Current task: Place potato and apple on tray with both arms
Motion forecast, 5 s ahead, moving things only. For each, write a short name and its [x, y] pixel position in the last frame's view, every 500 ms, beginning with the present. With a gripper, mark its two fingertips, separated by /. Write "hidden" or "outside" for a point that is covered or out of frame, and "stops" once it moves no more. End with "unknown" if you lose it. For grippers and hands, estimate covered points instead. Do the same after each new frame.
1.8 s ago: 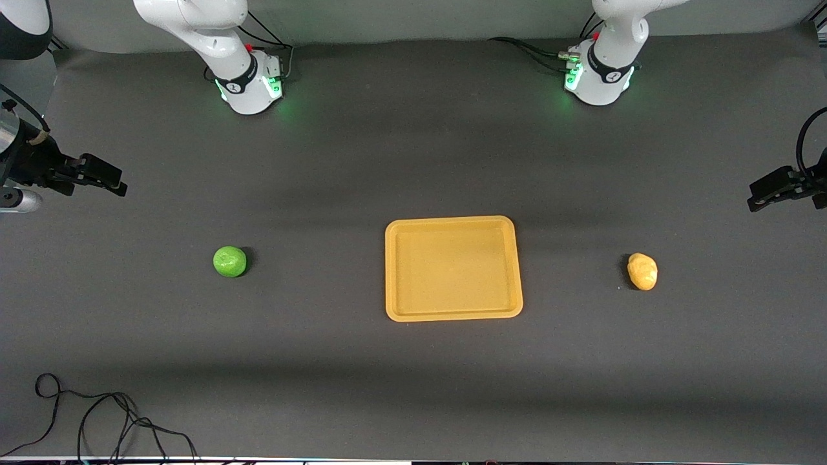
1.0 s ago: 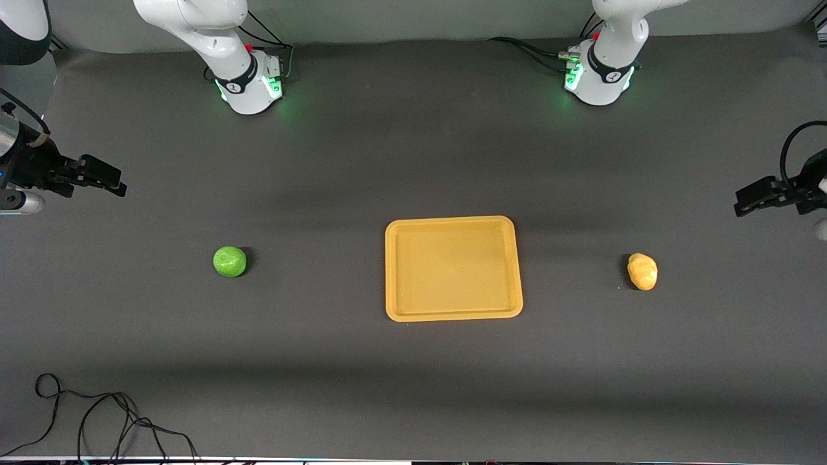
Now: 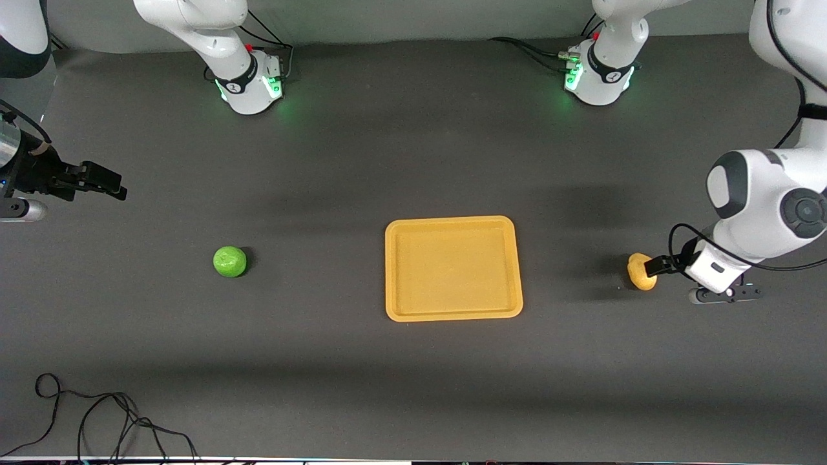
green apple: [230, 261] [230, 261] [230, 261] [230, 261] [230, 261] [230, 261] [230, 262] [230, 262] [243, 260] [264, 255] [285, 251]
yellow potato: [642, 271] [641, 271] [640, 271] [629, 269] [603, 263] [587, 260] hidden hidden hidden hidden hidden
robot's left gripper: [651, 273]/[688, 270] [635, 279]/[670, 275] [630, 277]/[657, 274] [631, 276]/[653, 273] [628, 267]/[655, 267] [542, 260]/[571, 258] [502, 270]/[527, 267] [479, 269]/[502, 266] [483, 273]/[505, 270] [486, 276]/[507, 273] [480, 278]/[515, 272]
robot's right gripper: [75, 196]/[123, 195] [64, 201]/[113, 201] [78, 210]/[126, 209] [130, 237]/[173, 234] [166, 247]/[203, 245] [195, 249]/[229, 247] [209, 258]/[240, 255] [213, 261]/[241, 258] [213, 267]/[237, 264] [224, 260]/[253, 257] [265, 248]/[294, 247]

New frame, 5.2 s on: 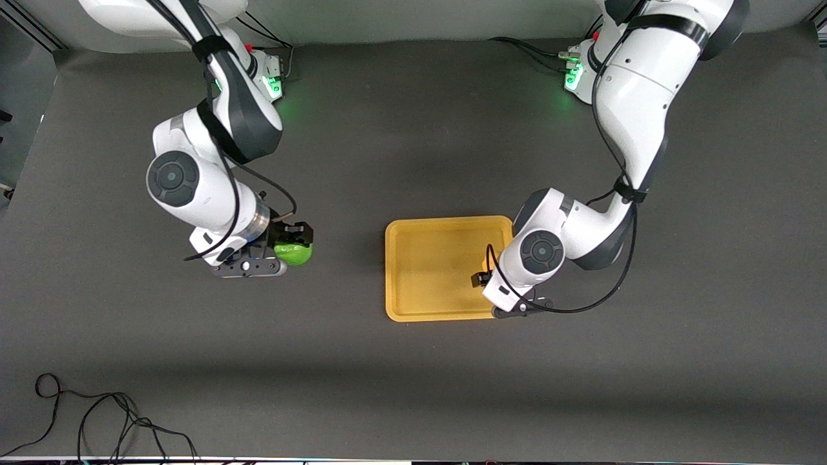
green apple: [293, 249] [360, 253] [430, 251] [434, 251] [434, 257] [434, 260] [434, 264] stops
robot's left gripper: [483, 282]/[517, 276] [556, 295]/[598, 285] [642, 280]/[690, 273] [715, 251]/[771, 249] [717, 235]/[773, 232] [712, 208]/[767, 206] [706, 213]/[761, 211] [740, 215]/[794, 208] [728, 197]/[782, 192] [743, 200]/[795, 192] [751, 199]/[803, 192]
robot's right gripper: [276, 245]/[306, 243] [341, 246]/[371, 244] [412, 254]/[440, 250] [415, 254]/[442, 251] [414, 261]/[440, 258] [417, 266]/[443, 263] [415, 266]/[445, 263] [412, 269]/[448, 266] [327, 284]/[368, 283] [212, 251]/[257, 252] [78, 202]/[128, 205]

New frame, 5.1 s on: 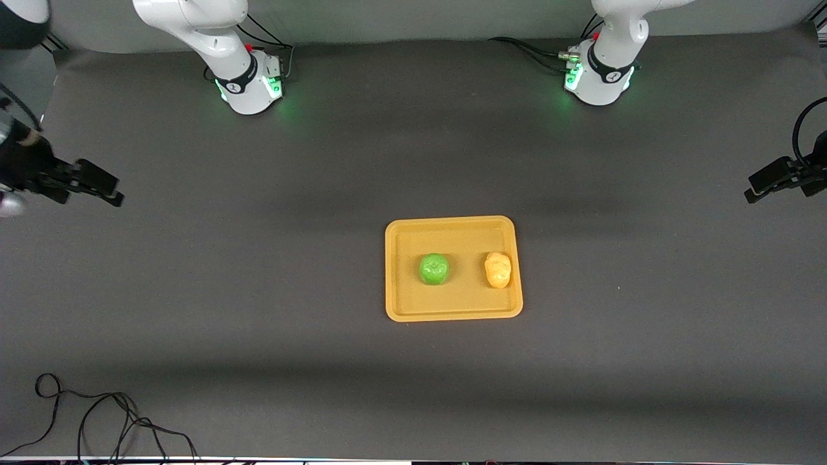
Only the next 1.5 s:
robot's left gripper: [750, 198]/[803, 192] [760, 192]/[813, 185] [761, 187]/[818, 185] [763, 186]/[819, 182]
robot's right gripper: [68, 198]/[117, 201] [49, 187]/[99, 187] [62, 188]/[112, 187] [67, 188]/[117, 187]

